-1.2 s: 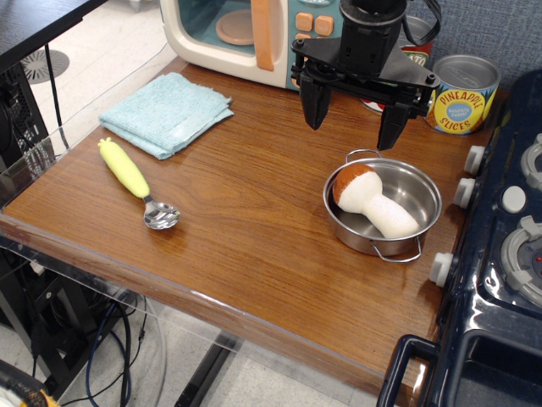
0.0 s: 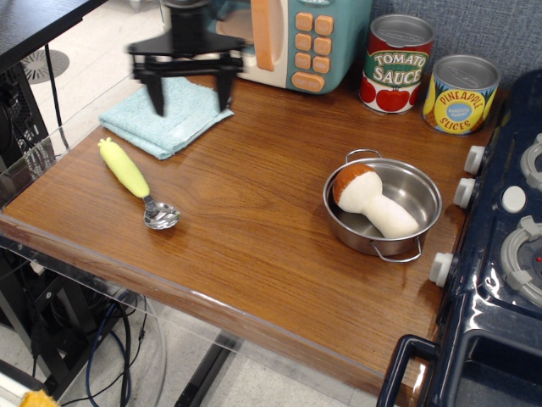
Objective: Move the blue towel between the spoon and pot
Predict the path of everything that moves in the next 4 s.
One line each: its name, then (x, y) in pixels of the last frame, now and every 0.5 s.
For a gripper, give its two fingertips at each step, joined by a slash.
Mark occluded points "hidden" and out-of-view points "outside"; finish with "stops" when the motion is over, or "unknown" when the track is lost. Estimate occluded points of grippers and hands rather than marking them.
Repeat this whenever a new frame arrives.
light blue towel: (166, 115) (166, 115) (166, 115) (166, 115) (200, 137) (241, 172) (260, 221) (267, 239) (267, 239)
black gripper: (160, 115)/(224, 110) (145, 108)/(200, 104) (144, 119)/(196, 114) (145, 127)/(196, 122) (176, 148)/(229, 144) (212, 181)/(269, 181) (233, 230)/(298, 236) (238, 233)/(308, 243) (235, 219)/(307, 229)

